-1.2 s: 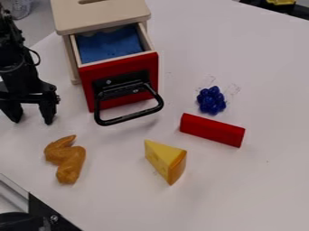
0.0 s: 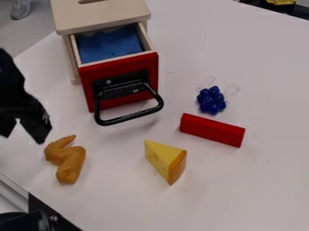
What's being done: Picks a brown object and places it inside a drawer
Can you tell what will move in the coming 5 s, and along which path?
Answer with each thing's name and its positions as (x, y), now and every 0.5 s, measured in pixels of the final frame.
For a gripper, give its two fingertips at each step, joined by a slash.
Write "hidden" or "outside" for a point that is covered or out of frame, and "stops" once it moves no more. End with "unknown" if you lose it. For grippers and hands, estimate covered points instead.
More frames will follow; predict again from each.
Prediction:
brown toy chicken wing: (66, 159) (69, 154) (72, 148) (75, 143) (61, 123) (41, 98) (56, 80) (79, 65) (103, 49) (112, 46) (112, 51)
black robot gripper: (5, 137)/(41, 144) (24, 144)/(54, 151) (43, 151)/(68, 158) (62, 158)/(82, 165) (50, 141)/(70, 146) (30, 117)/(52, 121) (44, 98)/(67, 103) (67, 81)/(89, 86) (91, 63)/(111, 69) (99, 55)/(123, 61) (97, 54)/(128, 61)

